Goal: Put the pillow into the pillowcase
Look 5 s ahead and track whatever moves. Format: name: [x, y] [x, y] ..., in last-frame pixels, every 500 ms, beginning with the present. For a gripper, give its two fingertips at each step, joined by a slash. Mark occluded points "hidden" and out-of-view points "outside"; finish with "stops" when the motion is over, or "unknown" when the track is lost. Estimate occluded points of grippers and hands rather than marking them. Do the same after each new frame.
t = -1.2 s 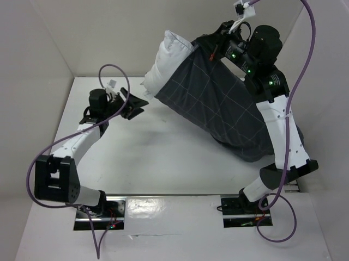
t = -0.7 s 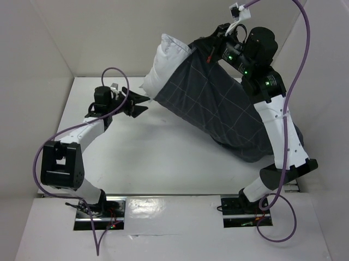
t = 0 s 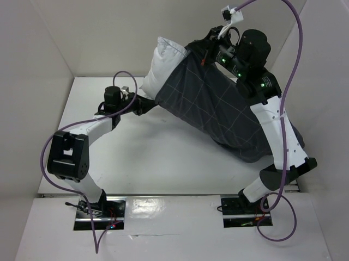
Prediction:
white pillow: [206, 99] [206, 99] [206, 98] [186, 81] [144, 56] [156, 68] [155, 68] [156, 67] [161, 80] [164, 75] hidden
dark grey checked pillowcase: [224, 106] [225, 106] [224, 106] [196, 94] [142, 75] [159, 82] [156, 81] [157, 79] [162, 91] [165, 87] [160, 67]
robot's left gripper: [157, 104]/[157, 102] [159, 103]/[159, 101] [160, 99]/[160, 99] [129, 50]/[129, 50] [86, 1]/[86, 1] [88, 13]/[88, 13] [89, 5]/[89, 5] [81, 4]/[81, 4] [91, 17]/[91, 17] [82, 13]/[82, 13] [89, 2]/[89, 2]
robot's right gripper: [189, 43]/[189, 43] [189, 45]/[189, 45] [188, 45]/[188, 45] [200, 19]/[200, 19] [202, 23]/[202, 23] [219, 23]/[219, 23] [228, 8]/[228, 8] [227, 6]/[227, 6] [232, 18]/[232, 18] [222, 10]/[222, 10] [226, 0]/[226, 0]

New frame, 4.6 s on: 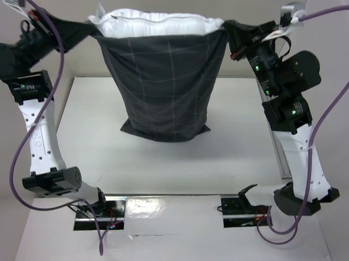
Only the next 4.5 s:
dark grey checked pillowcase: [164, 82] [158, 62] [162, 91] [155, 74] [164, 96] [181, 139] [188, 161] [179, 156] [178, 130] [178, 121]
robot's left gripper: [94, 25]/[94, 25] outside [80, 6]/[80, 6] outside outside [75, 43]/[81, 77] [101, 58]/[100, 53] [119, 84]/[120, 79] [120, 87]/[123, 82] [117, 91]/[123, 84]
robot's right gripper: [227, 21]/[227, 21] outside [240, 4]/[240, 4] outside outside [243, 59]/[258, 64] [203, 133]/[222, 137] [193, 135]/[193, 135] [185, 91]/[198, 93] [218, 72]/[240, 77]

